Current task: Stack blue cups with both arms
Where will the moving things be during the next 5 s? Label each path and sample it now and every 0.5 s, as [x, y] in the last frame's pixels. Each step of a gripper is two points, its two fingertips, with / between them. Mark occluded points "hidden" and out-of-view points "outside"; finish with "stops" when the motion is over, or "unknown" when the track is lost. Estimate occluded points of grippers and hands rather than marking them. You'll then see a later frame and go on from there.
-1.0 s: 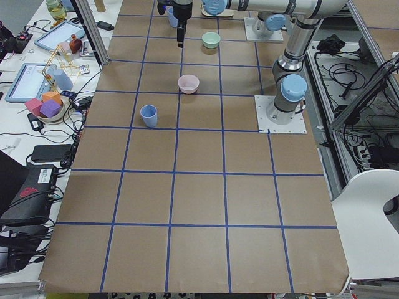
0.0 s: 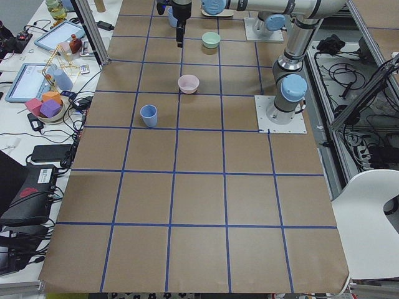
blue cup: [149, 116] [149, 116] [149, 116] [149, 116] [149, 116] [148, 113] [148, 106] [152, 73] [161, 65] [169, 58] [173, 54]
right gripper: [180, 47]/[180, 44] [178, 50]/[179, 46] [168, 69]/[168, 65] [156, 91]/[156, 85] [145, 110]/[145, 104] [147, 106]/[147, 102] [148, 98]/[148, 96] [153, 66]/[153, 63] [160, 59]/[160, 56] [168, 52]/[168, 49] [175, 47]/[175, 43]

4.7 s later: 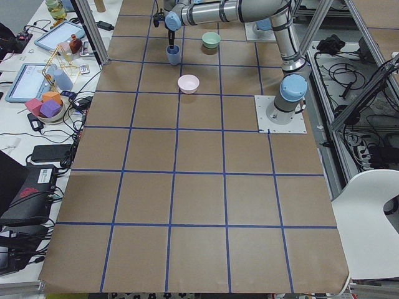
blue cup: hidden hidden hidden [174, 30] [173, 37] [173, 39] [173, 42] [173, 46] stops
right gripper: [171, 49]/[171, 45] [178, 45]/[178, 41] [184, 41]/[184, 38] [188, 40]/[188, 37] stops
left gripper: [174, 7]/[174, 6] [174, 12]/[174, 10] [175, 16]/[175, 15] [175, 22]/[174, 20] [174, 30]/[173, 27] [173, 32]/[173, 30] [173, 34]/[172, 31] [172, 35]/[172, 31] [171, 28]/[171, 24] [170, 19]/[170, 15] [170, 12]/[170, 9]

